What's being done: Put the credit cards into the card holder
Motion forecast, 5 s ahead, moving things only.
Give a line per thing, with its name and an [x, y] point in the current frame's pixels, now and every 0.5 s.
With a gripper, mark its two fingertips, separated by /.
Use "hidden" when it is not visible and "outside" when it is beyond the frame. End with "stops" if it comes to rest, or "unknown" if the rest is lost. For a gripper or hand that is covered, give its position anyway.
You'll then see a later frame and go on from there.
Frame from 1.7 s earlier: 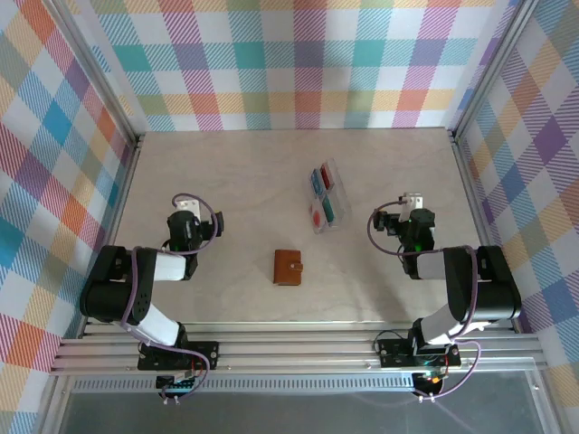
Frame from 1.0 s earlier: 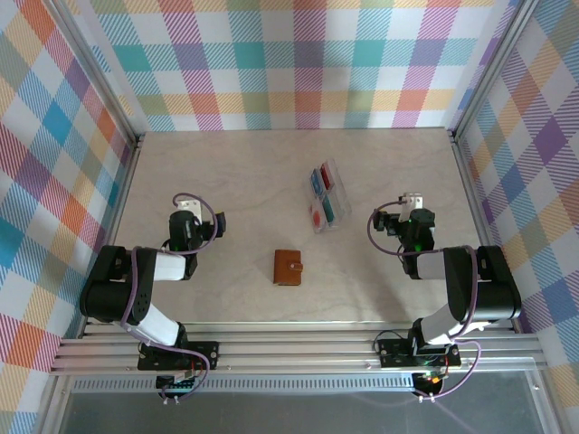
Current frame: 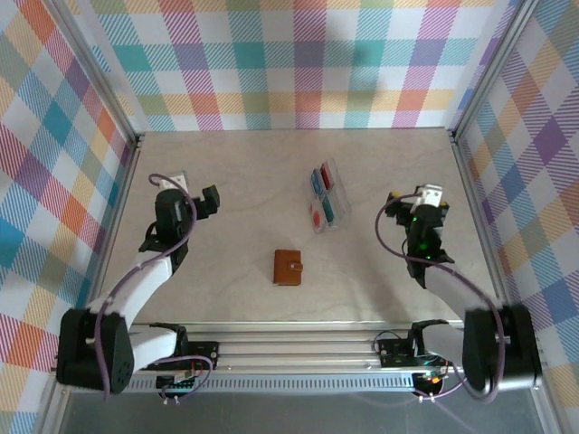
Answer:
robot's left gripper: [176, 195]/[209, 188] [207, 217]/[231, 205] [270, 254]/[274, 253] [277, 255]/[278, 255] [274, 258]/[274, 258] stops
robot's right gripper: [398, 194]/[432, 200] [413, 188]/[442, 207] [328, 234]/[343, 233] [300, 262]/[309, 260] [288, 264]/[297, 262] [284, 270]/[297, 267] [290, 265]/[292, 264] [301, 261]/[301, 261] [318, 262]/[329, 261] [291, 255]/[293, 255] [298, 263]/[308, 263]

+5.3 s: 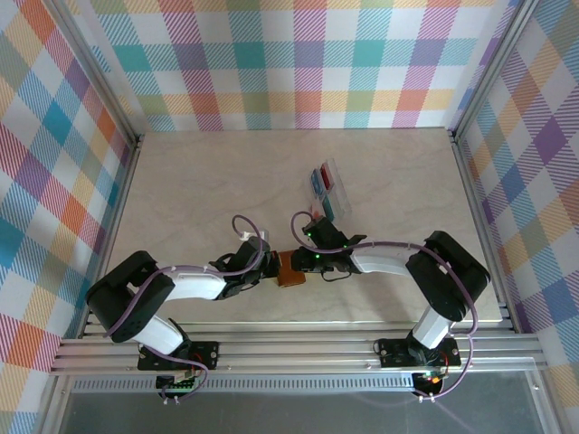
brown leather card holder: [290, 269] [290, 266] [295, 265] [300, 265] [311, 267] [310, 269] [309, 269] [306, 271] [299, 270] [295, 268] [292, 271]
robot's left gripper: [277, 261]/[277, 261] [279, 260]/[279, 260] [279, 260]/[279, 260] [278, 267]/[283, 266] [287, 269]/[287, 269] [295, 266]/[295, 266] [288, 266]/[293, 265] [288, 266]/[289, 266] [285, 265]/[285, 265] [254, 271]/[254, 270] [245, 272]/[246, 271]
robot's right gripper: [293, 264]/[302, 265] [298, 262]/[302, 262] [299, 263]/[301, 263] [305, 259]/[305, 259] [314, 261]/[314, 261] [294, 264]/[302, 262] [288, 264]/[304, 263] [290, 267]/[293, 267] [291, 264]/[291, 264] [276, 273]/[287, 268] [282, 272]/[285, 270]

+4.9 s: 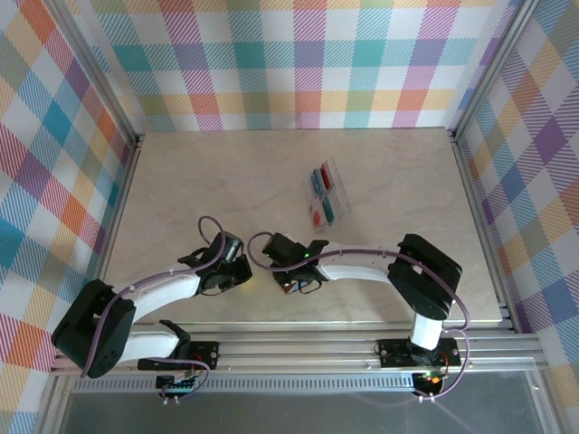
brown leather card holder: [293, 271] [289, 269] hidden [284, 264] [283, 264] [282, 264] [283, 265] [283, 268] [283, 267] [278, 263] [274, 265]
robot's left gripper: [246, 273]/[247, 272] [240, 269]/[242, 268] [239, 267]/[240, 266] [239, 259]/[241, 258] [237, 255]/[239, 253] [251, 251]/[253, 250] [266, 257]/[266, 256] [268, 258]/[269, 258] [248, 251]/[249, 250] [249, 253]/[250, 253] [257, 254]/[259, 254]
robot's right gripper: [280, 273]/[286, 271] [288, 270]/[295, 267] [273, 278]/[288, 270] [259, 287]/[286, 271] [256, 289]/[283, 272] [253, 291]/[280, 274] [256, 295]/[283, 278] [259, 297]/[284, 279] [256, 281]/[281, 271] [258, 268]/[275, 265] [269, 266]/[269, 266]

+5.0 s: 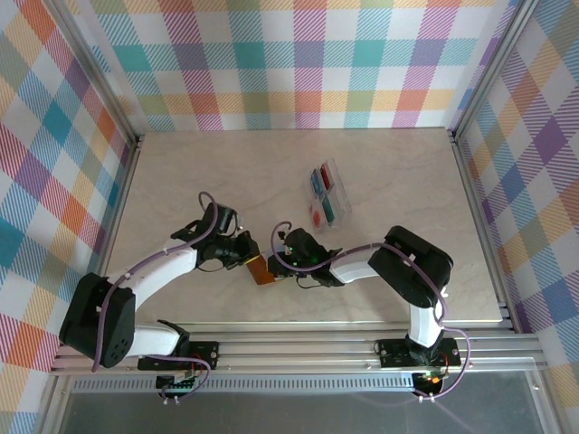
brown leather card holder: [274, 265] [280, 267] [283, 267] [282, 267] [283, 267] [284, 267] [285, 268] [287, 267] stops
robot's left gripper: [258, 255]/[259, 254] [266, 268]/[267, 268] [268, 267]/[268, 267] [268, 267]/[269, 267] [269, 267]/[269, 267] [269, 267]/[269, 267] [272, 265]/[272, 265] [273, 265]/[273, 265] [277, 265]/[277, 265] [273, 263]/[275, 263] [260, 250]/[262, 248]
robot's right gripper: [269, 265]/[269, 265] [283, 264]/[283, 264] [294, 262]/[302, 261] [290, 252]/[296, 251] [291, 262]/[301, 259] [282, 266]/[292, 264] [283, 276]/[296, 274] [283, 271]/[295, 269] [280, 268]/[296, 264] [278, 267]/[293, 263] [273, 268]/[289, 264]

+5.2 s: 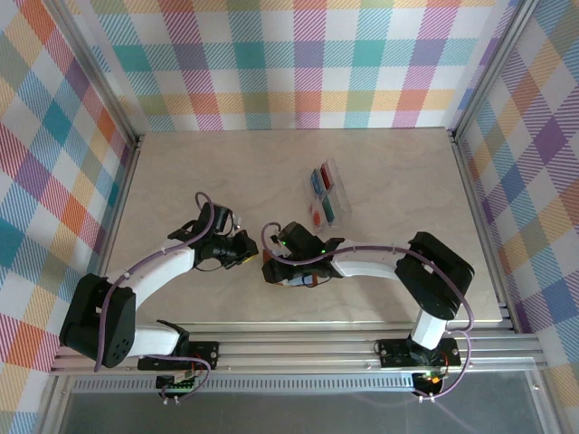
robot's left gripper: [255, 253]/[257, 252] [258, 251]/[260, 250] [264, 261]/[265, 261] stops
robot's right gripper: [267, 274]/[282, 268] [257, 279]/[278, 270] [253, 279]/[276, 269] [257, 278]/[281, 267] [304, 221]/[331, 218] [315, 201]/[333, 198] [316, 210]/[334, 206] [314, 211]/[329, 206] [310, 214]/[324, 210] stops

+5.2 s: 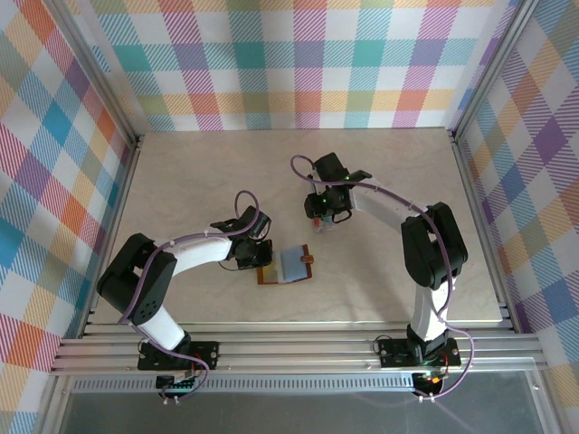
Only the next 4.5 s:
teal credit card: [326, 210] [326, 210] hidden hidden [326, 208] [328, 208] [331, 207] [334, 207] stops
robot's left gripper: [266, 262]/[266, 262] [266, 262]/[266, 262] [266, 262]/[266, 262] [266, 262]/[267, 262] [268, 263]/[268, 263] [270, 243]/[272, 243] [304, 221]/[305, 221] [329, 203]/[329, 203] [334, 210]/[335, 210] [335, 209]/[336, 209]
robot's right gripper: [311, 211]/[321, 209] [316, 209]/[323, 207] [319, 206]/[326, 204] [321, 210]/[324, 209] [327, 206]/[327, 206] [331, 207]/[331, 207] [333, 206]/[333, 206] [338, 203]/[338, 203] stops

